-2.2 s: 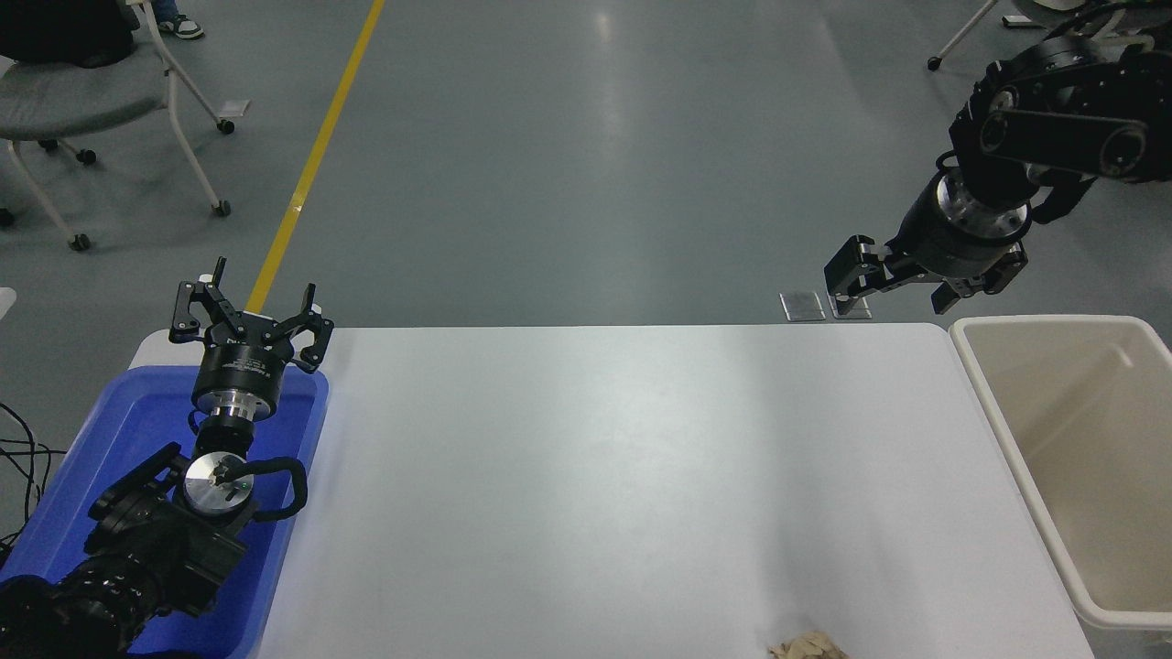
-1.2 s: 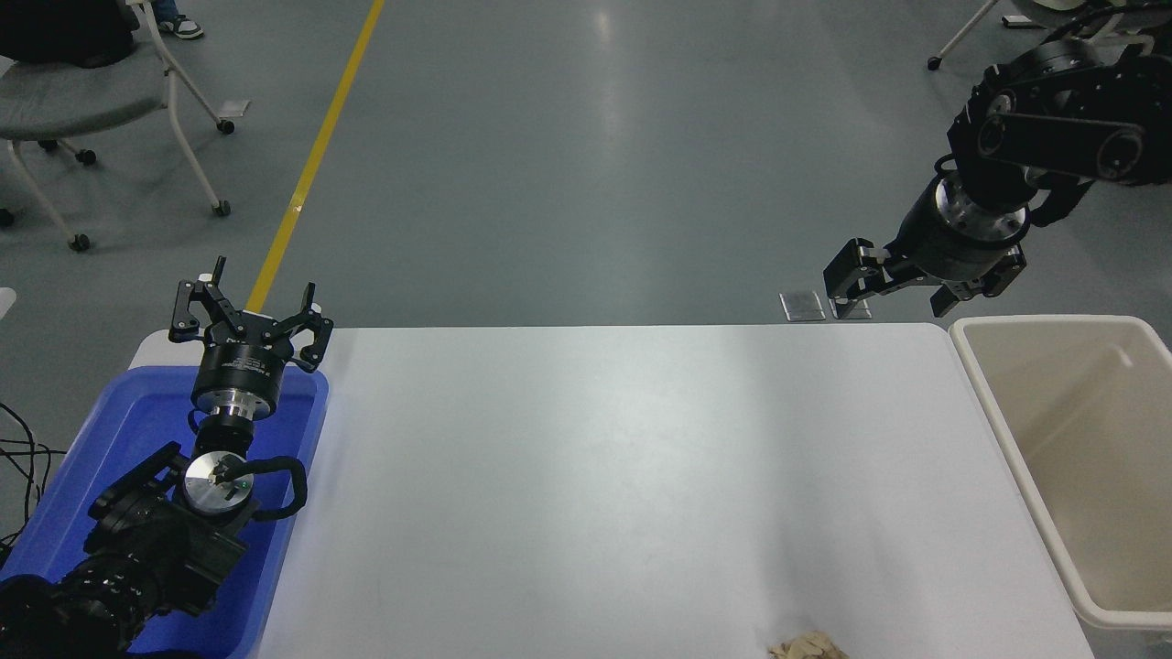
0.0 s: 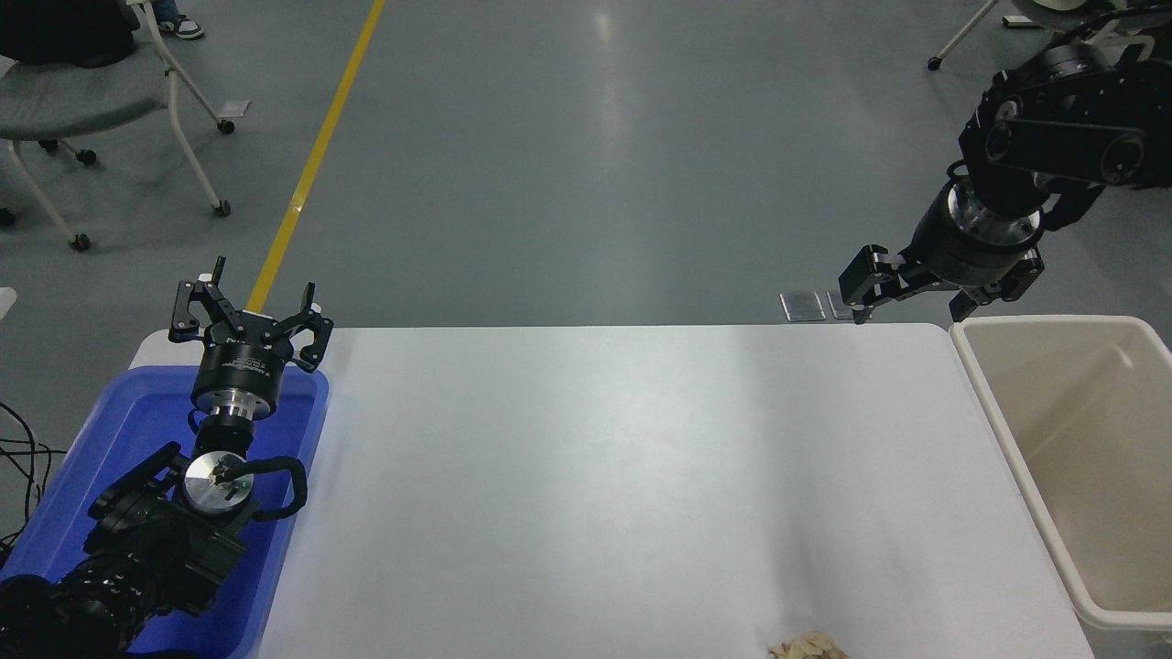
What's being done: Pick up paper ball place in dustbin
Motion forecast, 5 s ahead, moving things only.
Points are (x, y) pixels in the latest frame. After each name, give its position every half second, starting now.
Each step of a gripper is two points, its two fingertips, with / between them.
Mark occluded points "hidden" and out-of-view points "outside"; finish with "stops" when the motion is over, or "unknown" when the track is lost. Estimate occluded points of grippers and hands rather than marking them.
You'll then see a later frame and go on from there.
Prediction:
robot's right gripper: (865, 313)/(955, 312) (869, 329)/(960, 329) (845, 369)/(932, 371) (773, 482)/(854, 490) (781, 563)/(860, 564) (777, 631)/(856, 625) outside outside outside (759, 646)/(836, 649) (772, 655)/(843, 657)

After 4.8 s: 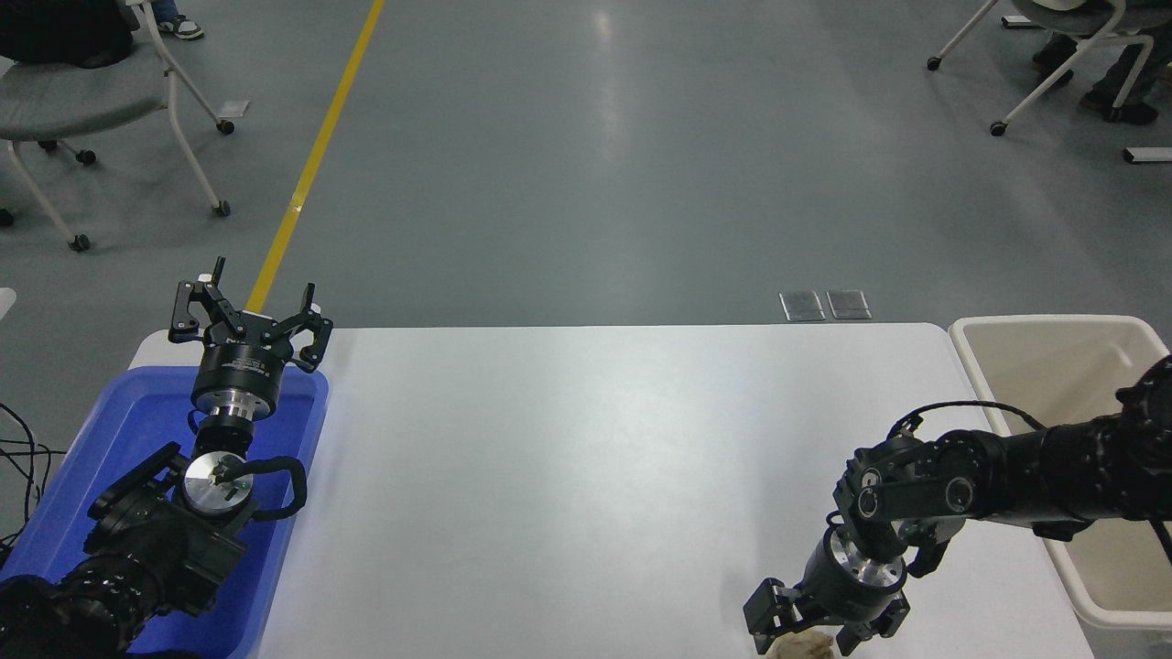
crumpled brown paper ball: (802, 655) hidden hidden (837, 639) (868, 568) (906, 451) (940, 356) (1022, 328) hidden hidden hidden
robot's right gripper: (765, 647)/(842, 650) outside outside (832, 648)/(832, 648) (871, 570)/(871, 570) (911, 420)/(911, 420) (950, 323)/(950, 323) (1013, 303)/(1013, 303) outside outside outside

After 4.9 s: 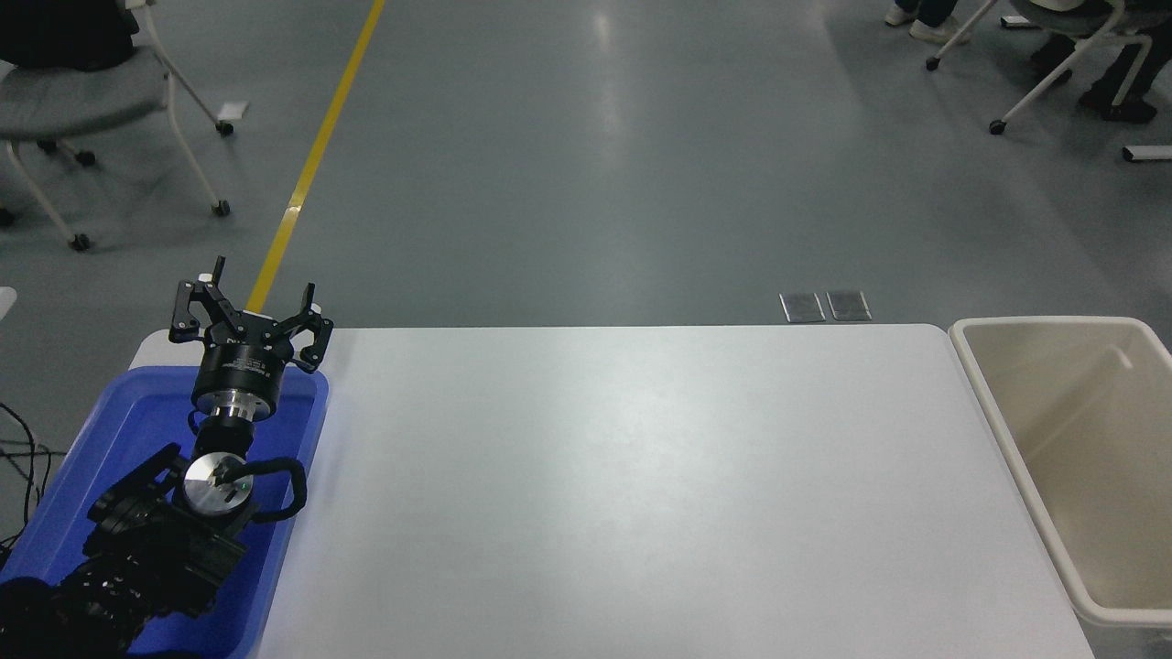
crumpled brown paper ball: hidden hidden hidden (1165, 428) (1154, 415) (1145, 404) (1150, 416) (1146, 442) (1137, 459) hidden hidden
robot's right gripper: outside outside outside outside (1170, 429)/(1170, 429) (1157, 407)/(1157, 407) (1170, 426)/(1170, 426) outside outside outside/(1156, 455) (1098, 311)/(1044, 371)

